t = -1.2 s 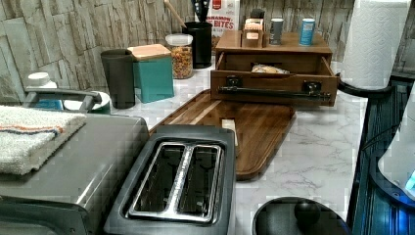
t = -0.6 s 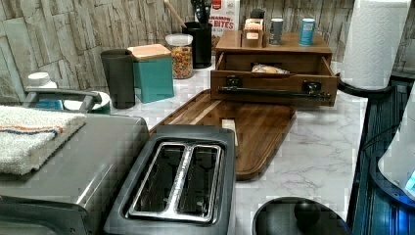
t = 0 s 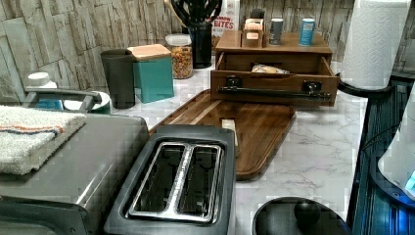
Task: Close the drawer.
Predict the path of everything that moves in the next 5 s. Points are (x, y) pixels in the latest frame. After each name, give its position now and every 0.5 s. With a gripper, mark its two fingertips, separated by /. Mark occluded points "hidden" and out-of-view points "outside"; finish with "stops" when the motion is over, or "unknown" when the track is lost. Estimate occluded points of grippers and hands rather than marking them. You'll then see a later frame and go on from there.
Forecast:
wooden drawer with black handle: (274, 80) (274, 80) (274, 80) (274, 80) (274, 80) (274, 79) (273, 76) (273, 73) (273, 70) (272, 68) (272, 66)
black robot gripper: (198, 49)/(198, 43) (203, 75)/(204, 68) (222, 89)/(222, 81) (241, 103)/(241, 95) (255, 108)/(254, 100) (261, 101)/(260, 94) (266, 103)/(264, 95) (271, 104)/(269, 96) (268, 98)/(267, 91) (262, 93)/(261, 86) (250, 90)/(250, 83)

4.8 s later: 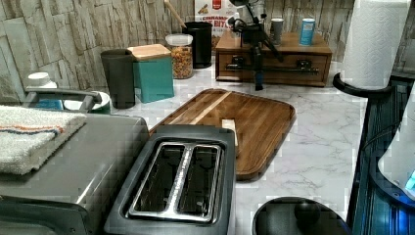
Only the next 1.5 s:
black robot gripper: (259, 90)/(258, 84) (242, 89)/(242, 83) stops

